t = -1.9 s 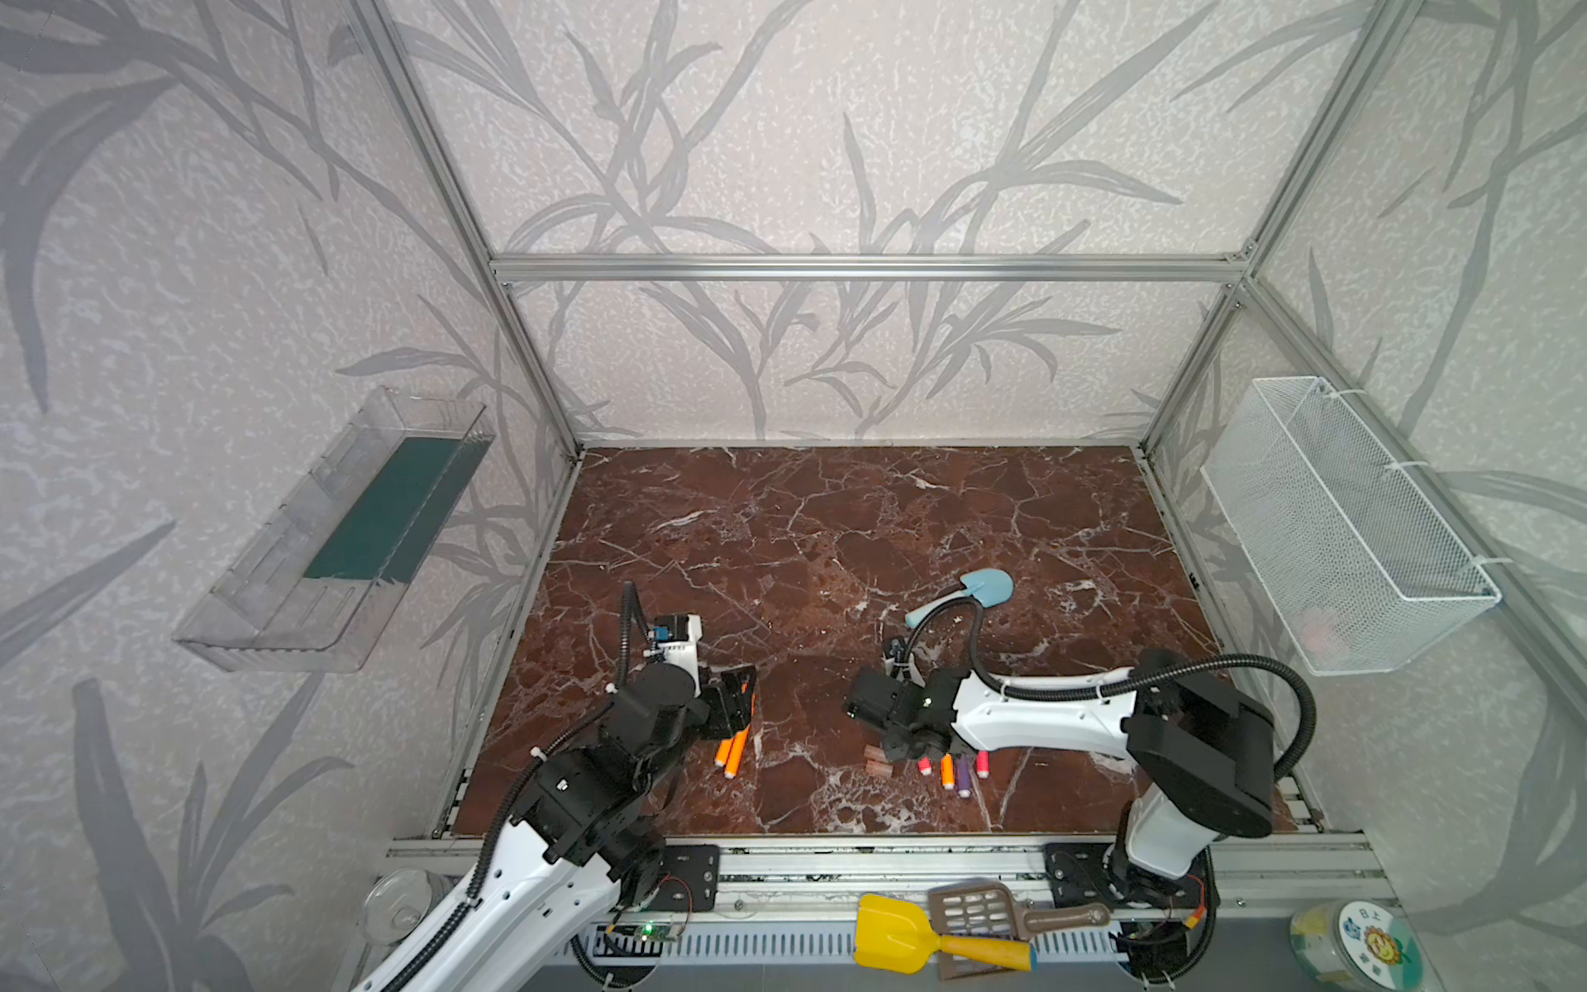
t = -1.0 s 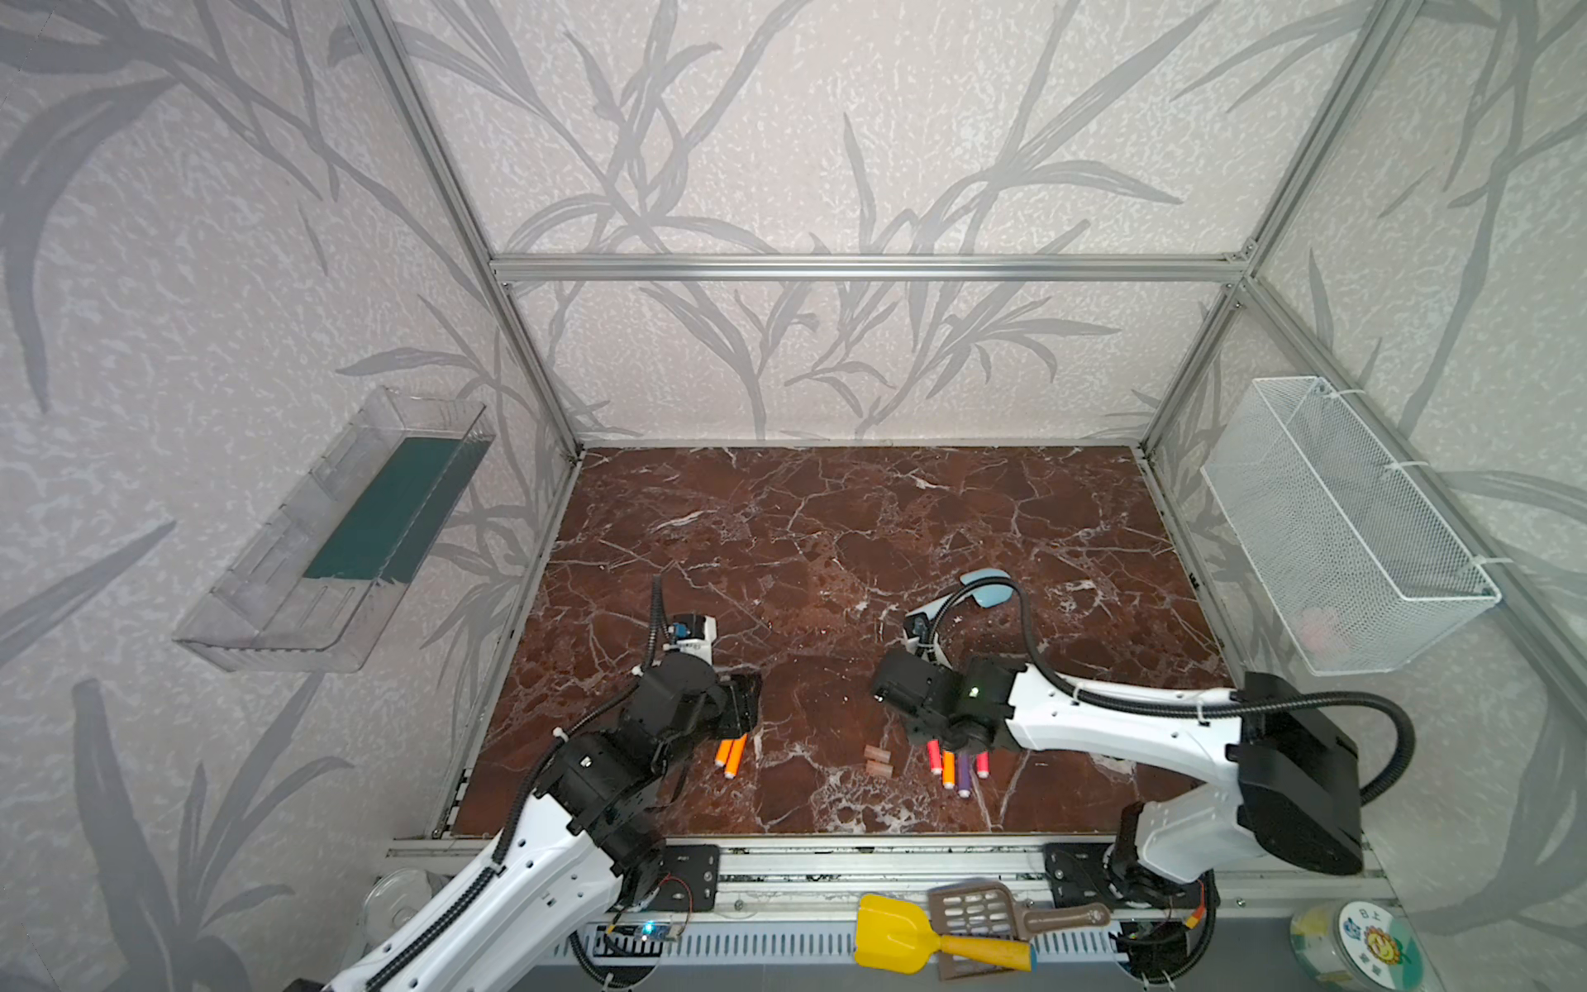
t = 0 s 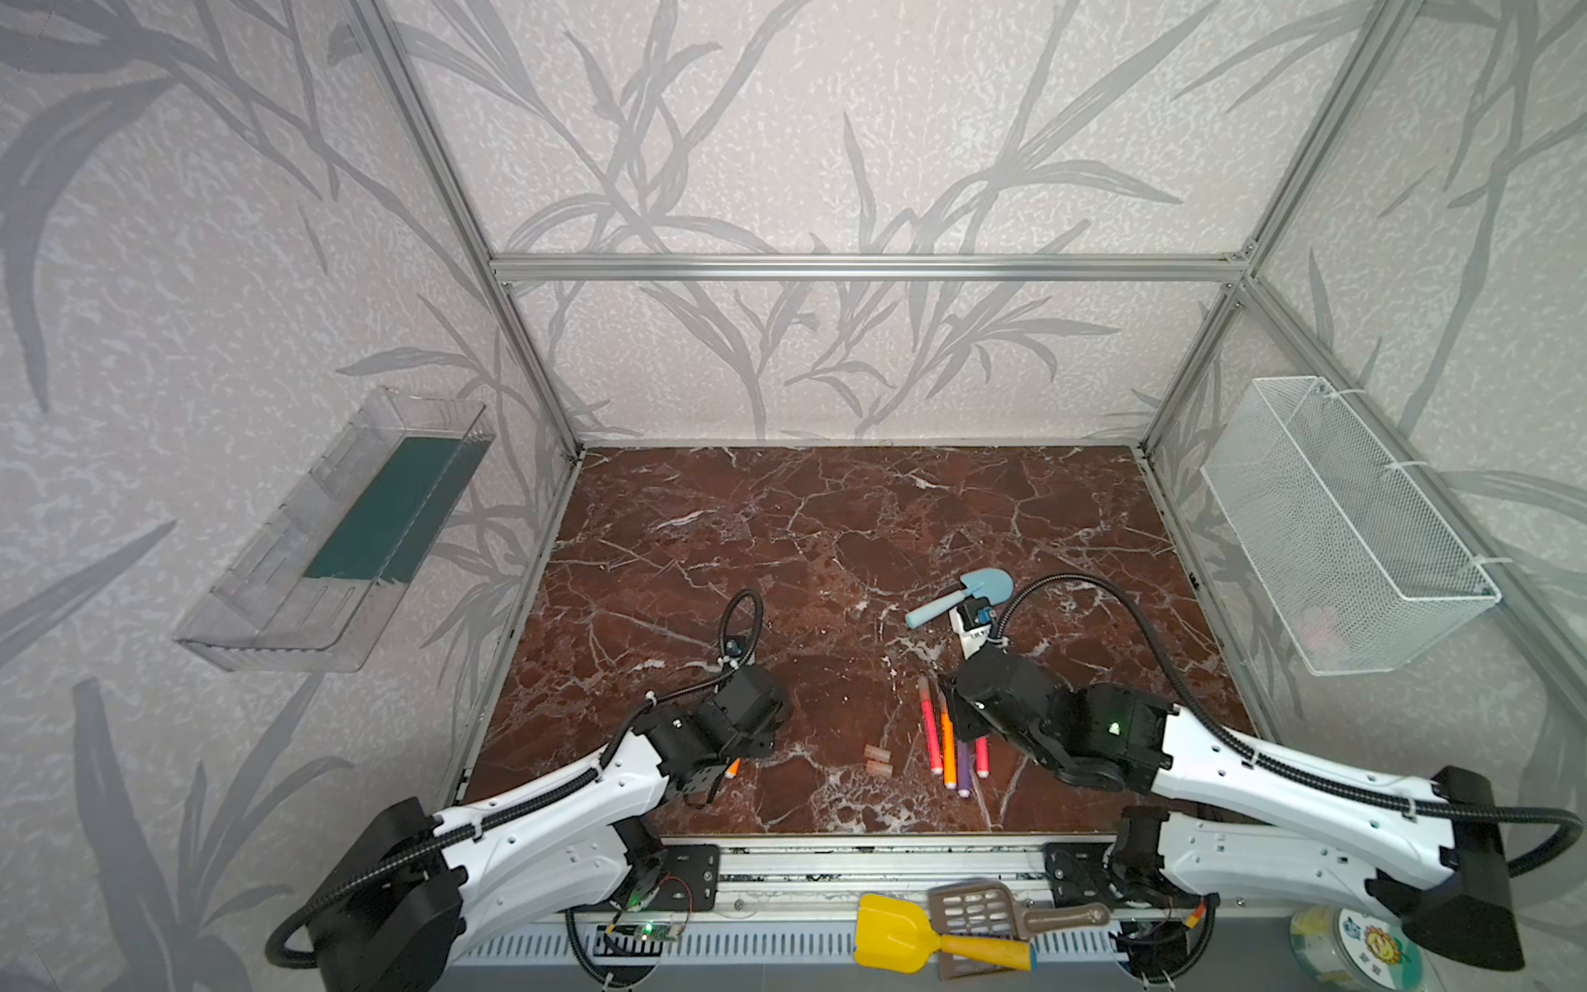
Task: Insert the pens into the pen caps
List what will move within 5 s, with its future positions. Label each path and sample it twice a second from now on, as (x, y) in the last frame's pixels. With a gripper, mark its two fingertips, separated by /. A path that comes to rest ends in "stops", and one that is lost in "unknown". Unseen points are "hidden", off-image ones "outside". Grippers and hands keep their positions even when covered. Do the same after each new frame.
orange pen: hidden hidden (679, 704) (627, 687) hidden hidden (578, 671) (585, 682) (604, 690) (615, 698) (618, 699)
robot's left gripper: (739, 715)/(769, 715) (739, 720)/(764, 719) (735, 737)/(758, 736) (694, 710)/(758, 698) (571, 707)/(627, 663) (547, 668)/(595, 623) (560, 658)/(602, 615) (567, 685)/(610, 641) (595, 683)/(642, 651) (610, 698)/(657, 673) (628, 706)/(672, 690)
robot's right gripper: (938, 677)/(960, 670) (929, 650)/(950, 643) (919, 653)/(939, 645) (917, 660)/(938, 652) (891, 686)/(909, 676) (889, 696)/(906, 686) (888, 696)/(906, 686) (895, 692)/(913, 681) (908, 695)/(924, 683) (920, 697)/(937, 685) (931, 698)/(947, 686)

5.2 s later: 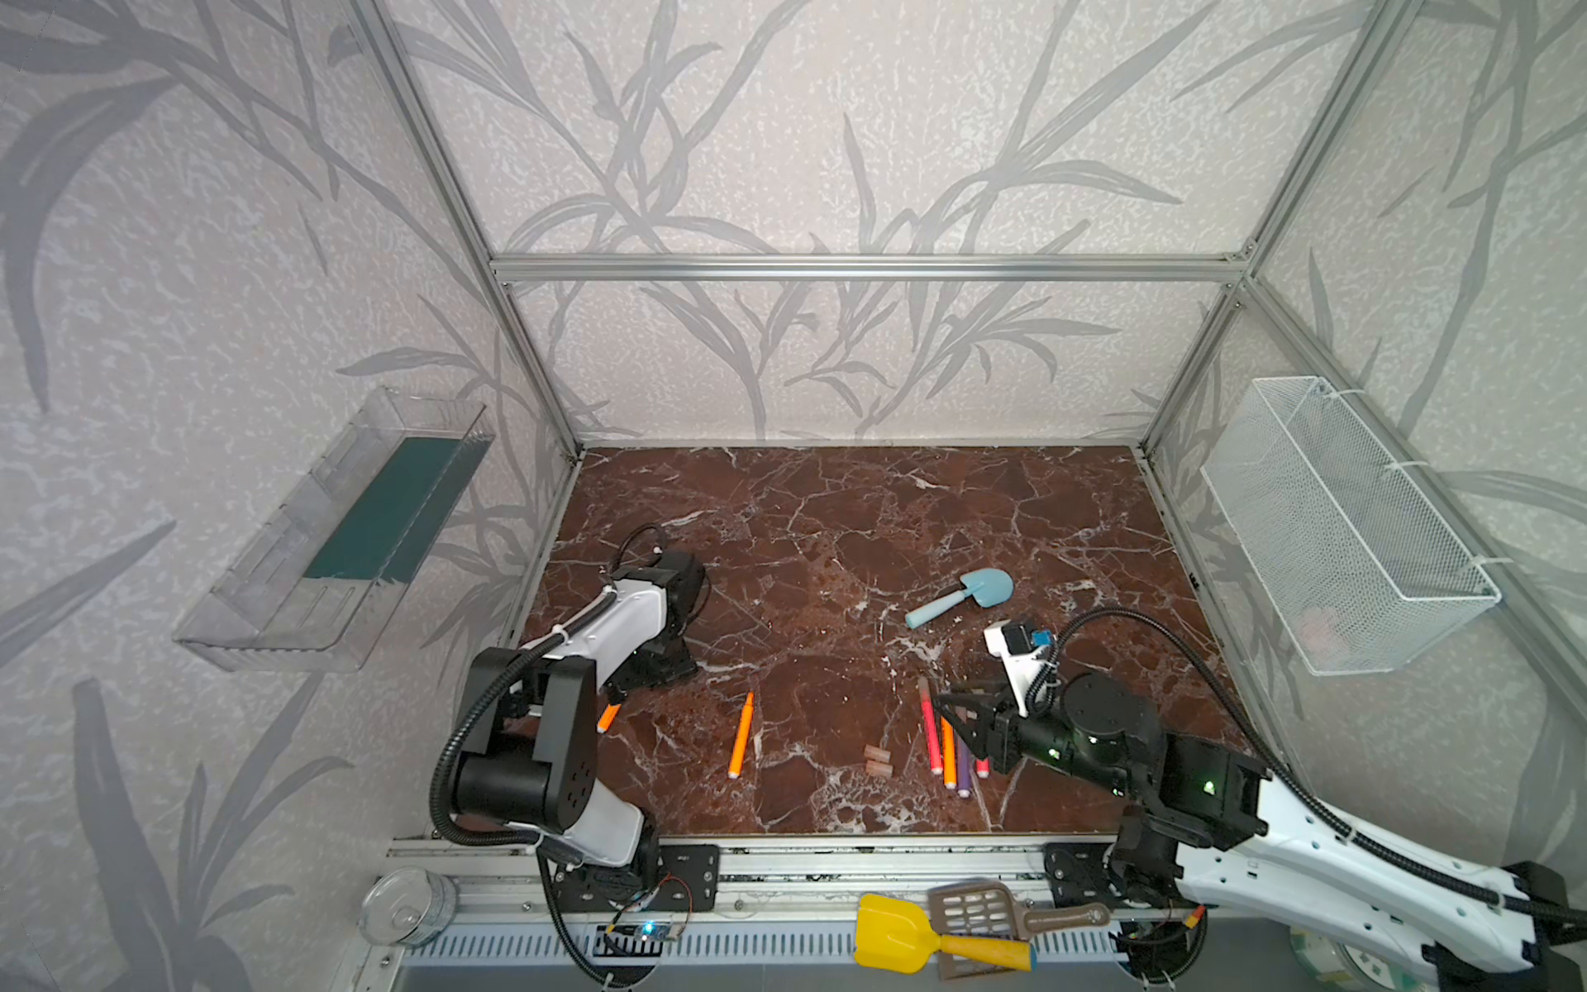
orange pen: (618, 699) (618, 699) (618, 699) (618, 699) (618, 699) (621, 701) (646, 698) (666, 695) (671, 693) stops
robot's left gripper: (617, 699)/(666, 681) (599, 703)/(658, 675) (624, 704)/(669, 682) (650, 704)/(681, 689) (601, 682)/(659, 650) (616, 696)/(672, 662) (641, 697)/(680, 671) (662, 715)/(689, 698) (666, 733)/(688, 719) (668, 712)/(689, 700) (676, 704)/(686, 698)
robot's right gripper: (934, 701)/(950, 689) (944, 705)/(959, 692) (950, 707)/(965, 694) (950, 708)/(965, 695) (954, 711)/(968, 698) (964, 716)/(977, 702) (967, 719)/(980, 705) (971, 723)/(982, 709) (968, 727)/(979, 714) stops

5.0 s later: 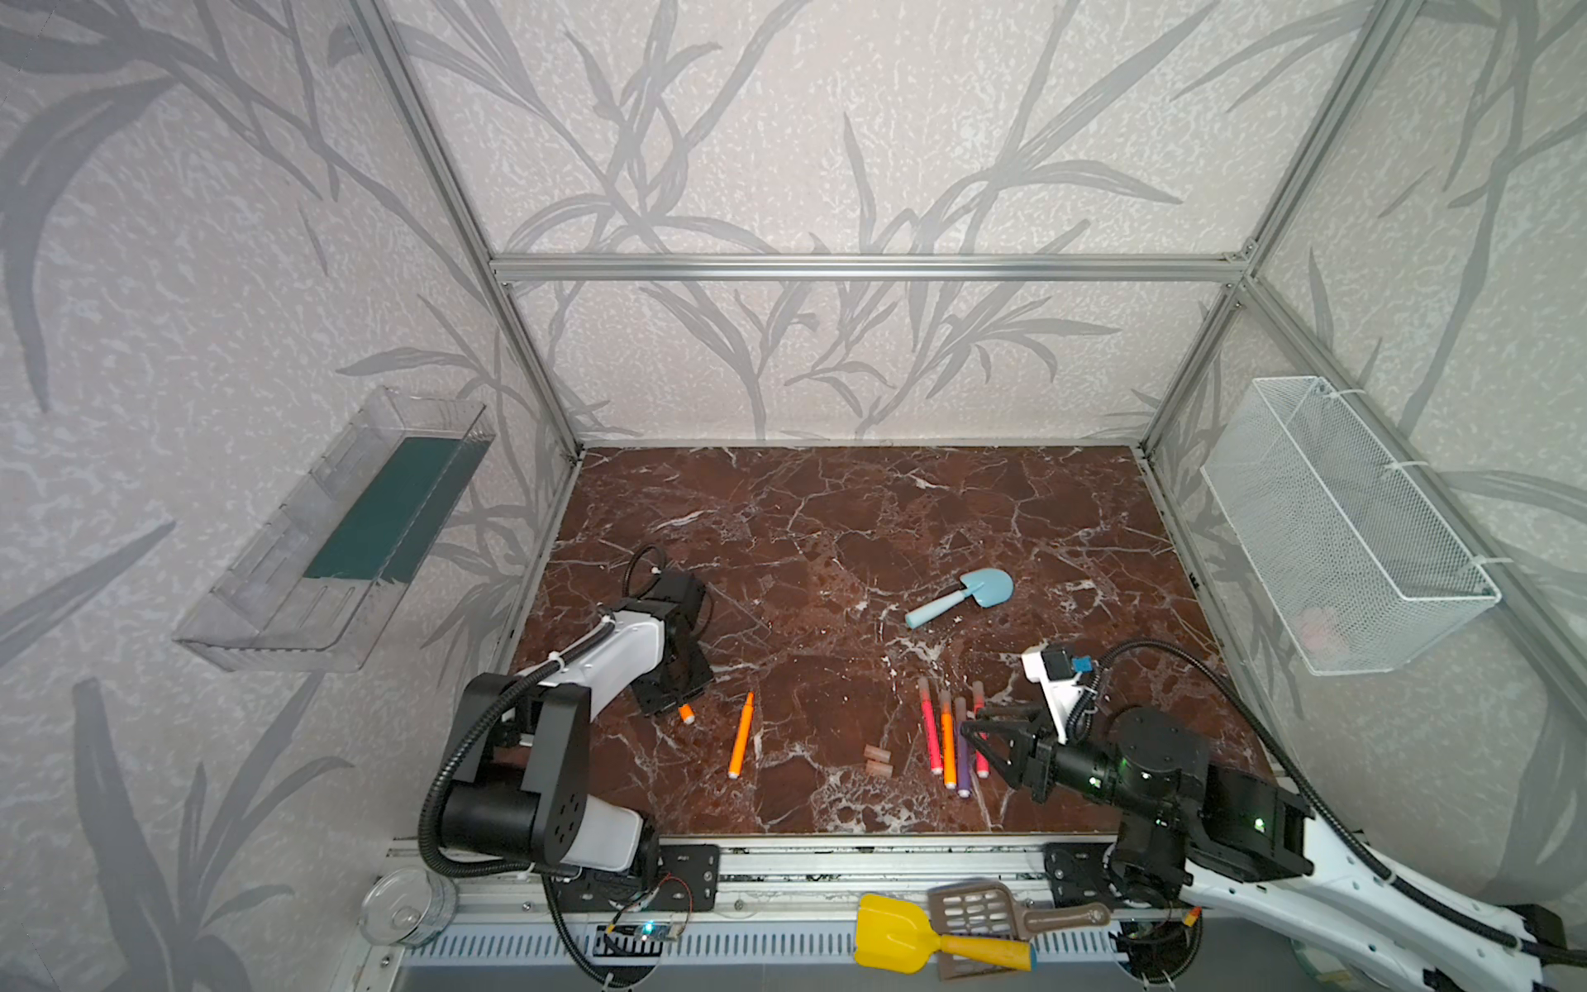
orange pen: (677, 687) (679, 657) (809, 647) (895, 660) (911, 672) (917, 674) (920, 670) (836, 642) (813, 640) stops
robot's left gripper: (676, 704)/(686, 698) (683, 667)/(689, 663) (803, 635)/(809, 634) (896, 676)/(901, 678) (915, 689)/(919, 693) (920, 691)/(927, 697) (930, 685)/(935, 689) (848, 653)/(855, 655) (824, 646)/(831, 648) stops
robot's right gripper: (960, 729)/(972, 717) (926, 700)/(945, 688) (893, 669)/(912, 656) (893, 653)/(914, 642) (897, 651)/(918, 645) (902, 647)/(908, 646) (901, 643)/(906, 643) (904, 681)/(921, 677) (886, 777)/(908, 766) (875, 780)/(899, 770) (865, 764)/(890, 755)

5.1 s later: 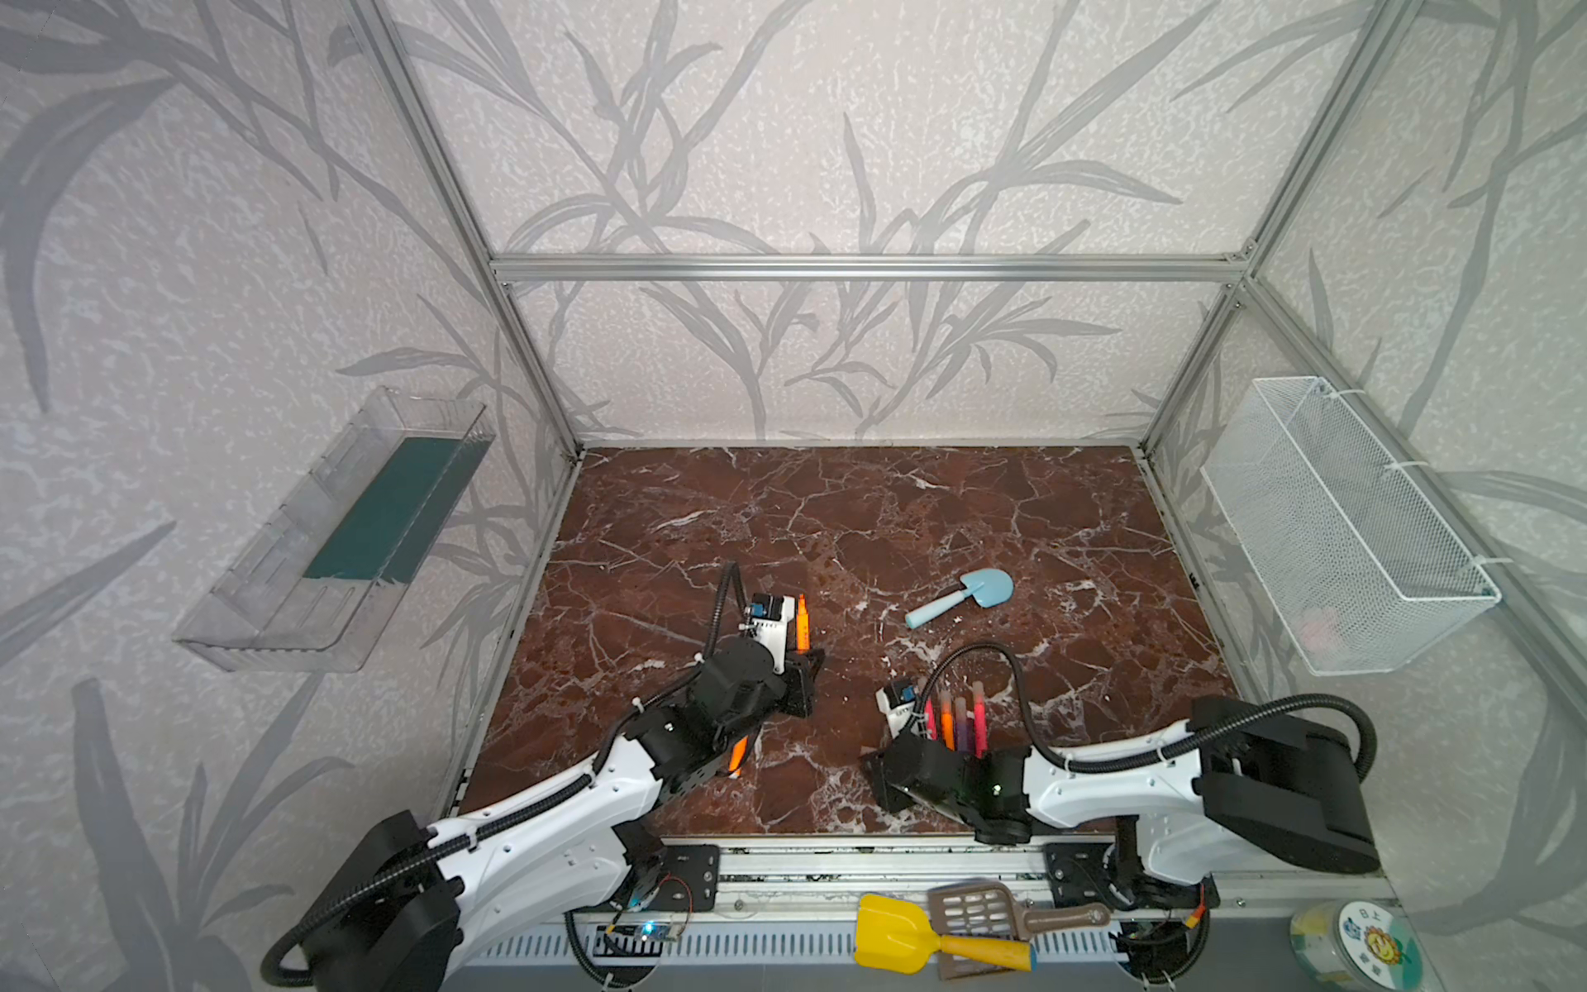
orange pen: (803, 642) (793, 645) (751, 650) (746, 650) (759, 652) (771, 654) (801, 662) (842, 673) (883, 684) stops
translucent pinkish pen cap: (875, 754) hidden hidden hidden hidden hidden hidden hidden (895, 620) (892, 626) (888, 632)
robot's left gripper: (816, 651)/(823, 653) (803, 651)/(810, 652) (761, 654)/(769, 654) (758, 656)/(765, 656) (754, 655)/(762, 655) (770, 660)/(776, 661) (863, 702)/(868, 705) (901, 699)/(907, 703) stops
robot's right gripper: (859, 761)/(884, 752) (808, 741)/(832, 731) (824, 748)/(848, 735) (828, 757)/(849, 743) (833, 753)/(843, 747) (851, 731)/(858, 728) (908, 634)/(913, 634) (906, 618)/(910, 618) (888, 609)/(891, 609) (883, 616)/(887, 616) (876, 636)/(880, 634)

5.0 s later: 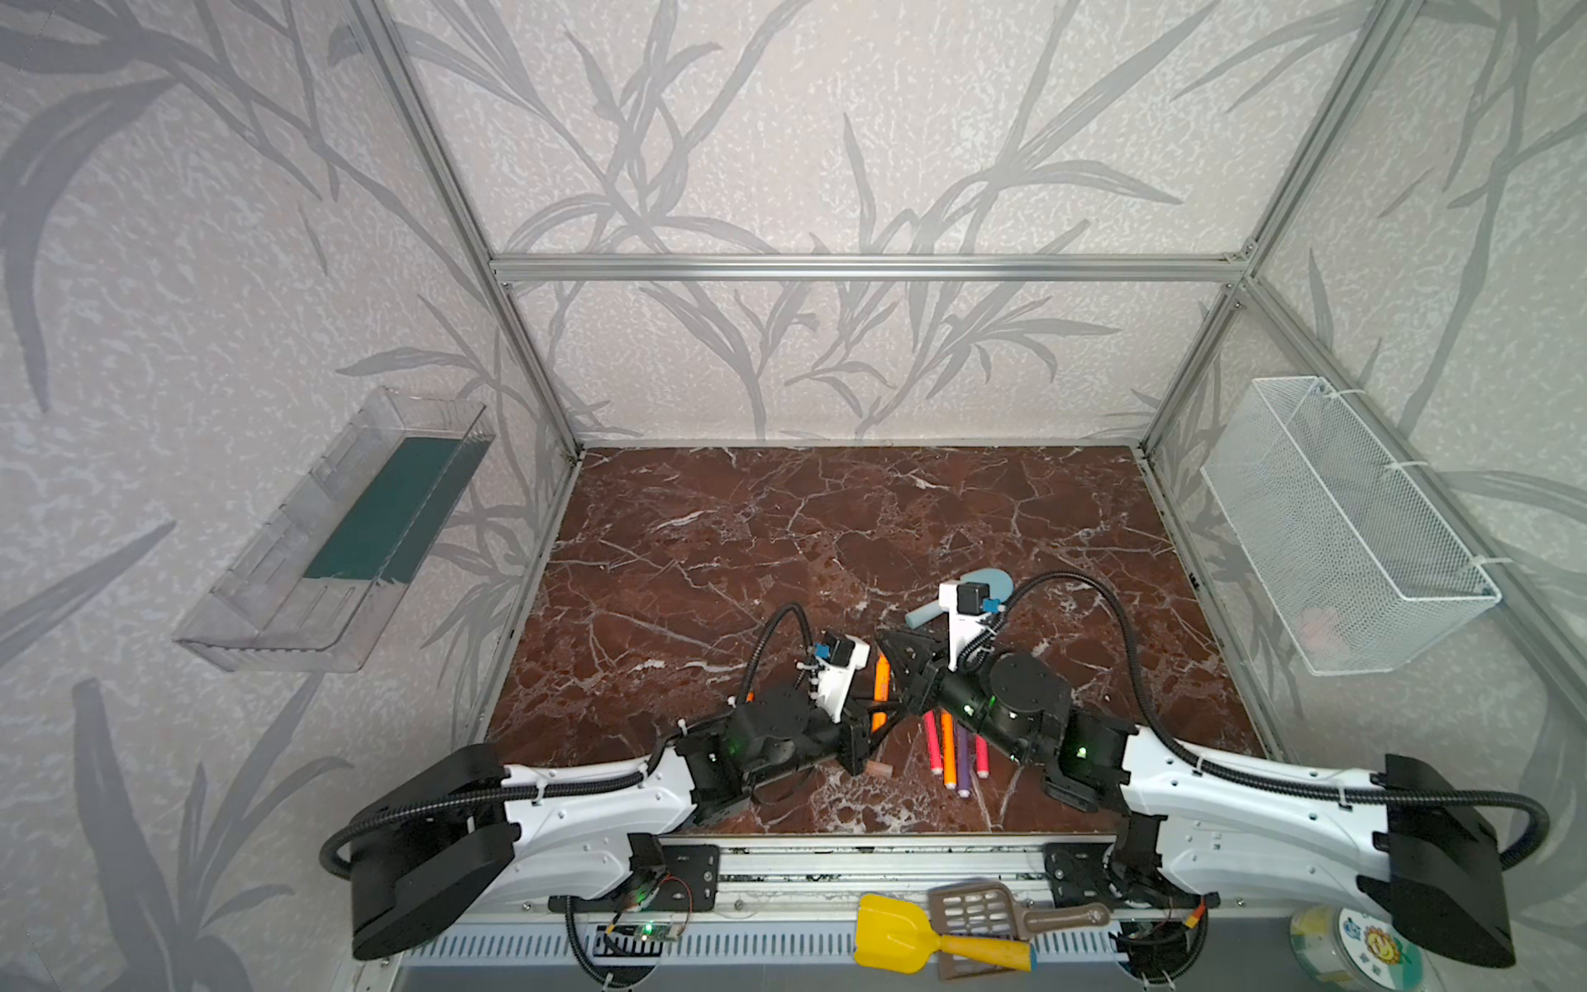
robot's left gripper: (900, 699)/(905, 703) (901, 711)/(905, 716) (894, 686)/(900, 691) (899, 691)/(904, 697) (900, 697)/(905, 703) (900, 698)/(905, 704) (889, 691)/(894, 698) (873, 674)/(879, 681) (877, 680)/(881, 687) (864, 678)/(868, 685) (890, 688)/(894, 696)
robot's right gripper: (876, 636)/(880, 634) (883, 658)/(887, 655) (878, 685)/(883, 683) (899, 646)/(917, 636) (863, 624)/(882, 614) (866, 621)/(877, 616) (866, 629)/(872, 626) (866, 625)/(872, 624) (868, 627)/(874, 624) (855, 623)/(861, 622) (856, 646)/(870, 640)

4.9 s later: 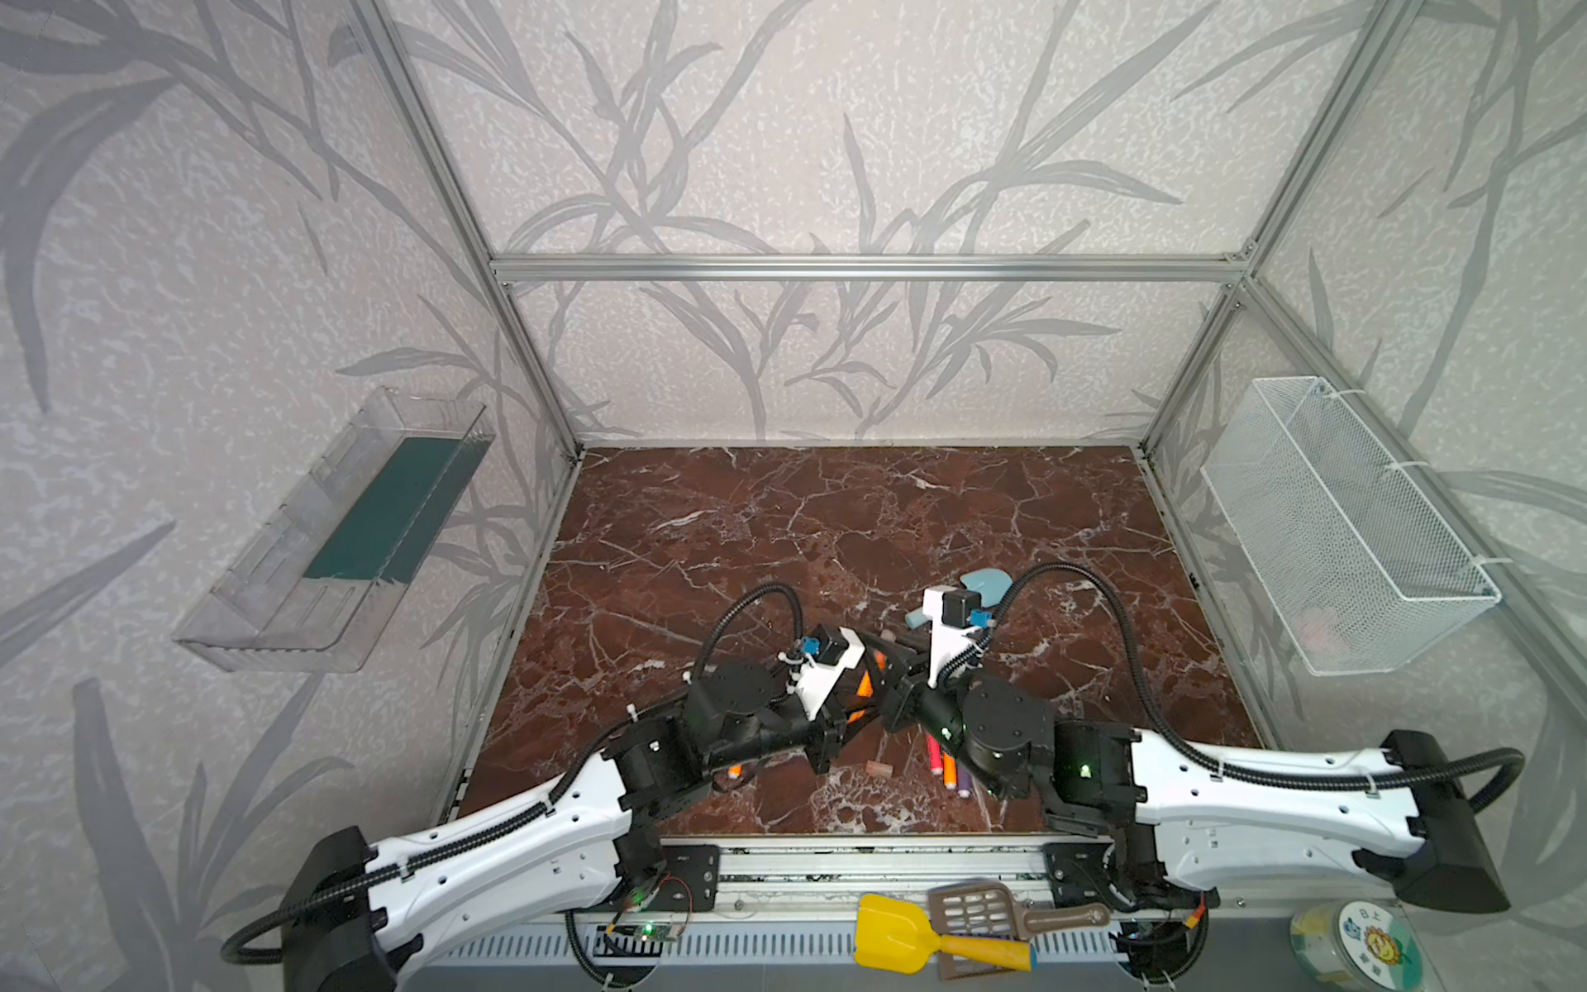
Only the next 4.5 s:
orange pen: (860, 694) (875, 697) (890, 689) (929, 684) (915, 722) (913, 726) hidden hidden hidden (913, 727)
translucent pinkish pen cap: hidden (893, 647) (905, 640) (935, 627) hidden hidden hidden hidden hidden (895, 670)
robot's left gripper: (882, 690)/(887, 697) (901, 695)/(906, 702) (870, 669)/(892, 694) (723, 678)/(776, 686) (697, 688)/(752, 685) (702, 689)/(754, 683) (713, 704)/(759, 698) (730, 716)/(763, 711) (732, 731)/(755, 726) (738, 732)/(757, 730)
robot's right gripper: (858, 637)/(871, 633) (854, 654)/(872, 644) (870, 650)/(877, 647) (903, 671)/(911, 669) (892, 697)/(899, 694) (891, 706)/(898, 703) (894, 691)/(903, 688) (897, 686)/(916, 679) (902, 699)/(924, 688) (904, 702)/(926, 690)

